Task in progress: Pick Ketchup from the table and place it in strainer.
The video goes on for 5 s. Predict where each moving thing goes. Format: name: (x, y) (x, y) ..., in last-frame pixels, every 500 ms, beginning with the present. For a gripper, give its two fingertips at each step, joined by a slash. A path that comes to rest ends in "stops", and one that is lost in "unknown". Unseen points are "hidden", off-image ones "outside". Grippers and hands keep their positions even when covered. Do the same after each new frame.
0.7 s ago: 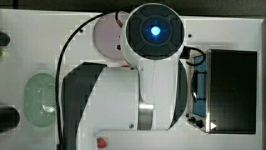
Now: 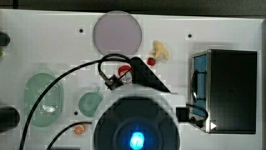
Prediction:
red ketchup bottle: (126, 80) (126, 80) (126, 80) (126, 80) (126, 79) (127, 79) hidden hidden (108, 65) (87, 74) (67, 82)
gripper: (142, 111)/(120, 87) (143, 93)/(122, 81) (144, 85)/(124, 84) (140, 75)/(121, 77) (137, 84)/(120, 86) (134, 86)/(123, 88) (137, 91)/(124, 93) (141, 80)/(125, 82) (113, 78)/(94, 78) (69, 98)/(53, 99) (41, 101)/(24, 101)

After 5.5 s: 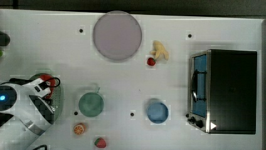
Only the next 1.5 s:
gripper: (47, 101)/(30, 99) (49, 99)/(28, 96) (67, 88)/(45, 82) (117, 82)/(97, 64)

